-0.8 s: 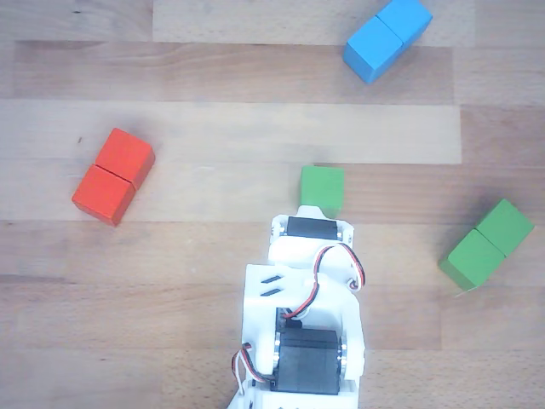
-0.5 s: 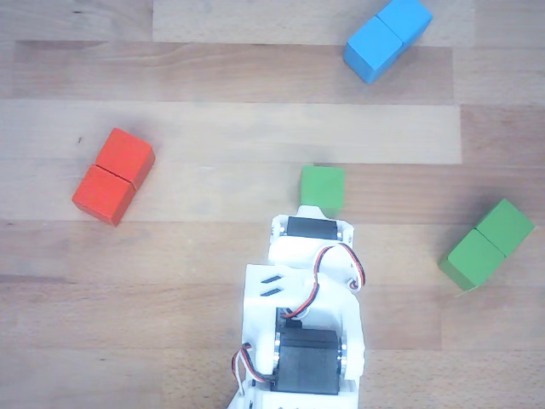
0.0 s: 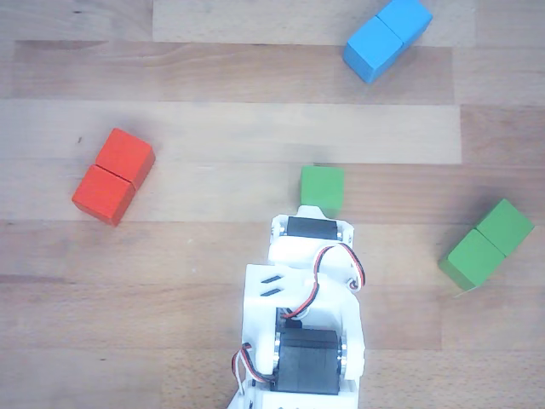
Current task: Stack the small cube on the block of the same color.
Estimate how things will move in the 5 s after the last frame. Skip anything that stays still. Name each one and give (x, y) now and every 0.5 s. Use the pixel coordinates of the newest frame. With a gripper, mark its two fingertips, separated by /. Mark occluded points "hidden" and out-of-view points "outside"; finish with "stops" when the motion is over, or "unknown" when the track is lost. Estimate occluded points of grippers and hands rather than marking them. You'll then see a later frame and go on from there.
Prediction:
white robot gripper: (310, 208)/(310, 218) (310, 208)/(310, 218) (313, 190)/(313, 202) (318, 167)/(318, 182) (322, 145)/(322, 162) (322, 141)/(320, 194) (322, 151)/(319, 216) (322, 164)/(319, 214) (326, 162)/(323, 208) (331, 157)/(327, 203) (335, 153)/(331, 197)

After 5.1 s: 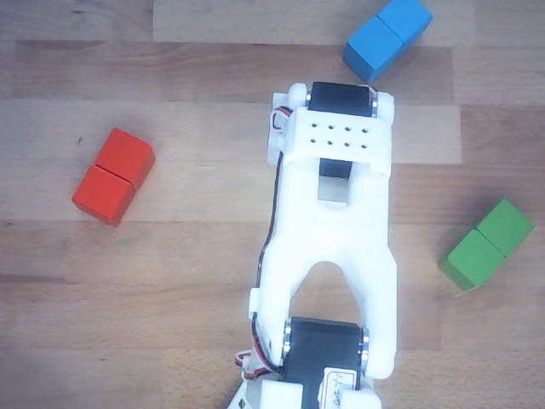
white robot gripper: (336, 152)/(332, 196) (413, 175)/(398, 215) (490, 199)/(464, 233) (530, 216)/(498, 247) (520, 222)/(488, 253) (524, 219)/(486, 254) (502, 191)/(463, 234) (432, 141)/(408, 185) (363, 90)/(353, 136) (319, 79)/(318, 121) (314, 128)/(313, 159)

